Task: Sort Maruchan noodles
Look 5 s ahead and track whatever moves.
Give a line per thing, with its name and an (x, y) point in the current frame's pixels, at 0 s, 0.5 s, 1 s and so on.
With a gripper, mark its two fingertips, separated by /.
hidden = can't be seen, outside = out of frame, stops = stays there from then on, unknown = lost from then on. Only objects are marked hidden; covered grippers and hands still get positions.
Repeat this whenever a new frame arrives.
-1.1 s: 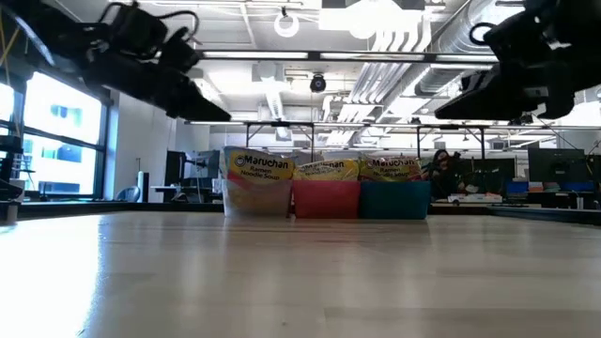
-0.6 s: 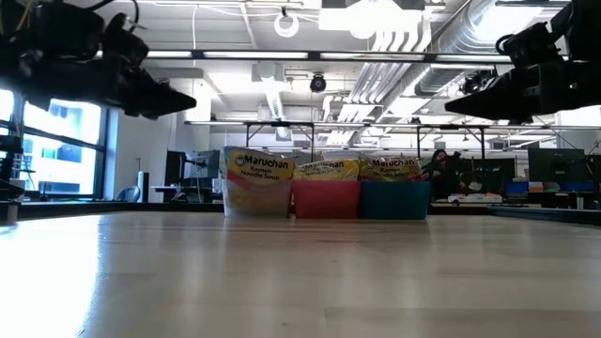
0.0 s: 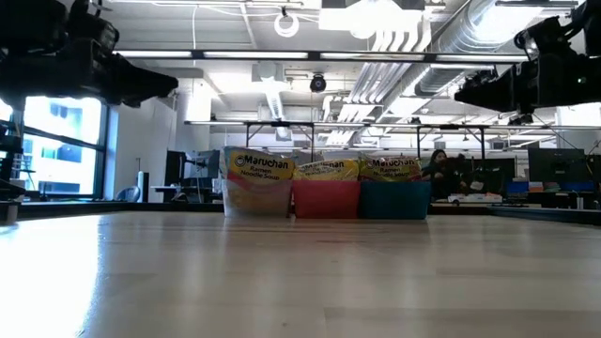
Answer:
robot's left gripper: (178, 83)/(177, 82) (164, 93)/(163, 92) (165, 103)/(165, 101) (165, 103)/(165, 101) (165, 103)/(165, 101) (165, 103)/(165, 101) (165, 103)/(165, 100) (165, 102)/(165, 100) (166, 109)/(166, 107) stops

